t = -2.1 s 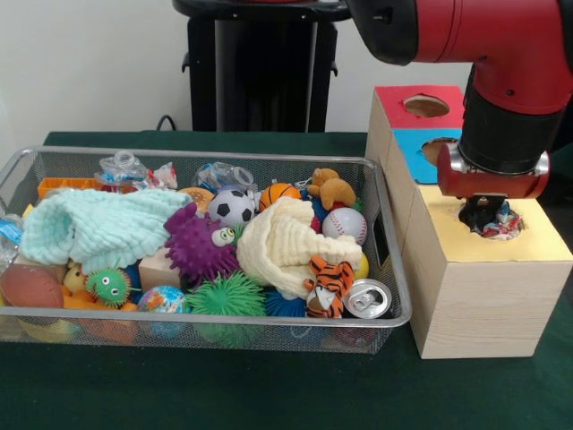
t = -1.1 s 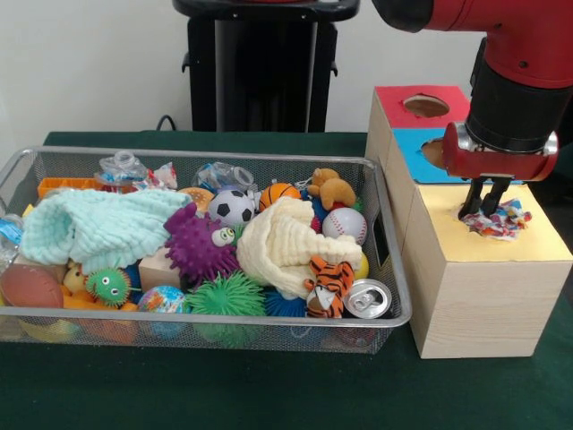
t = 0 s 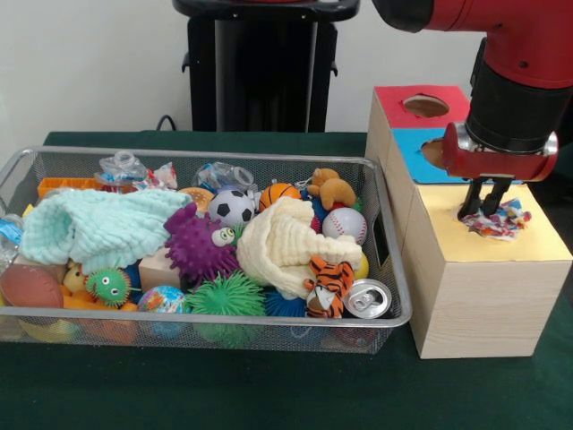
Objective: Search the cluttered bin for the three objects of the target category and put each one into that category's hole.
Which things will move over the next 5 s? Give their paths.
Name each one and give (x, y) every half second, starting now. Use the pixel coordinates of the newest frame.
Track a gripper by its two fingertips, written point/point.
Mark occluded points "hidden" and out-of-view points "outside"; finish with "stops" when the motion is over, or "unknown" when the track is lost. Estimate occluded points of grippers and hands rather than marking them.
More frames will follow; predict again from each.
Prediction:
gripper: (469, 223)/(469, 223) (487, 225)/(463, 224) (487, 225)/(463, 224) (487, 224)/(463, 223) (490, 203)/(461, 202) (487, 177)/(450, 175) (488, 174)/(451, 171) (477, 171)/(439, 168) (445, 161)/(407, 158) (409, 157)/(372, 152) (368, 157)/(332, 151)

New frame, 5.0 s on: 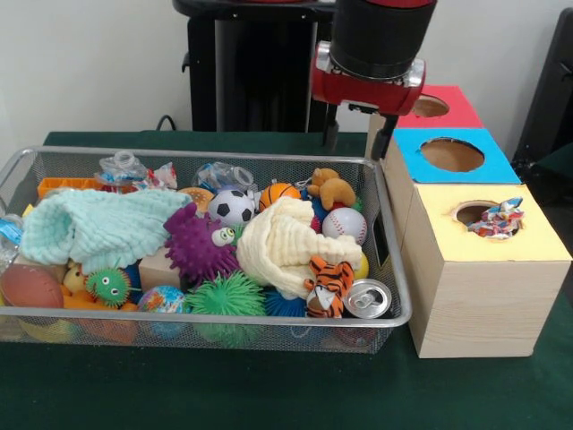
gripper: (365, 158)/(329, 151) (339, 158)/(302, 151) (336, 158)/(300, 151) (353, 162)/(317, 156) (377, 165)/(341, 160) (412, 163)/(376, 158) (450, 163)/(415, 160) (488, 174)/(454, 173) (489, 174)/(481, 174) (479, 177)/(479, 177) (478, 179)/(478, 179)

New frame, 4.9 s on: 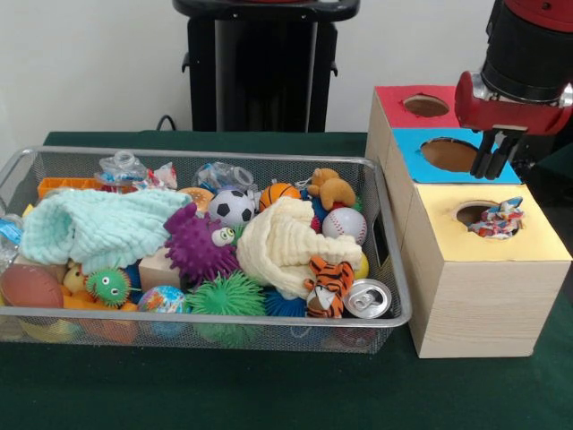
gripper: (477, 179)/(477, 179) (483, 185)/(483, 185) (494, 208)/(494, 208) (496, 217)/(496, 217) (483, 229)/(483, 229) (472, 259)/(472, 259) (482, 243)/(482, 243) (496, 178)/(496, 178) (499, 140)/(499, 140) (458, 133)/(458, 133) (381, 137)/(381, 137)

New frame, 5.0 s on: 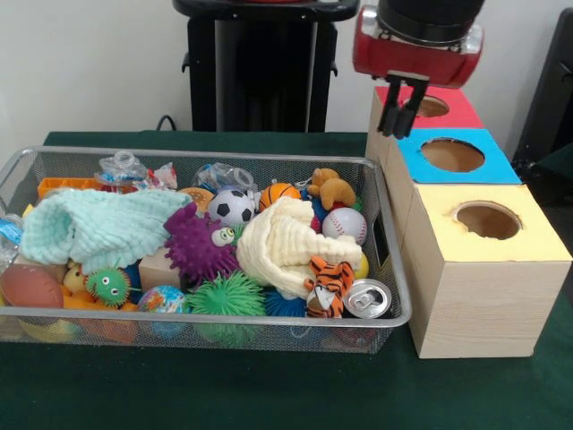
gripper: (381, 137)/(381, 137) (313, 150)/(313, 150) (282, 148)/(282, 148) (292, 154)/(292, 154) (300, 166)/(300, 166) (294, 163)/(294, 163) (279, 151)/(279, 151) (264, 149)/(264, 149) (270, 147)/(270, 147) (308, 148)/(308, 148) (337, 127)/(337, 127)

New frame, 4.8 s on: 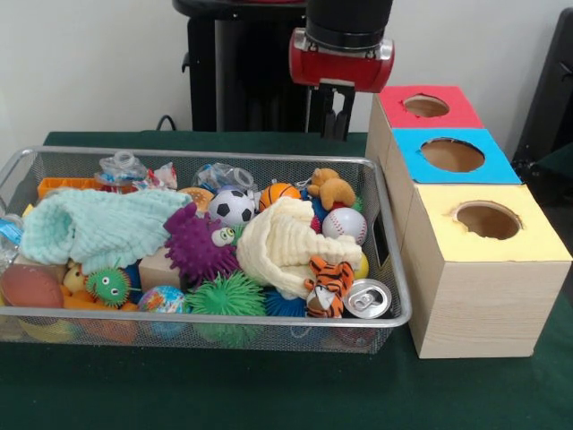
gripper: (327, 141)/(327, 141) (341, 120)/(341, 120) (336, 160)/(336, 160) (338, 192)/(338, 192) (338, 218)/(338, 218) (336, 236)/(336, 236) (334, 256)/(334, 256) (332, 272)/(332, 272) (341, 280)/(321, 277) (350, 281)/(312, 277) (350, 282)/(312, 277)

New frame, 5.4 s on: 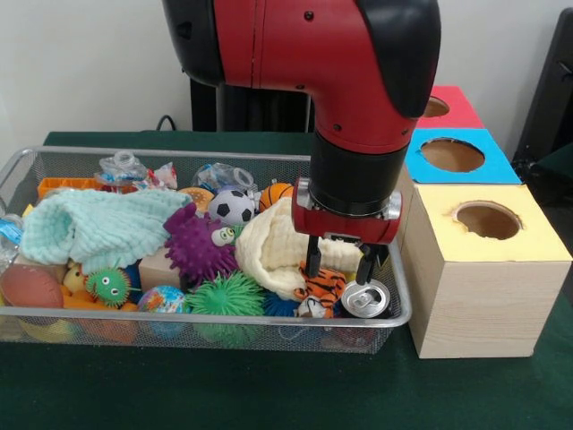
gripper: (349, 283)/(312, 278) (348, 288)/(310, 283) (345, 293)/(307, 289) (343, 295)/(305, 290) (343, 296)/(305, 291) (343, 298)/(305, 293) (341, 302)/(304, 298) (340, 304)/(302, 300) (321, 306)/(320, 306) stops

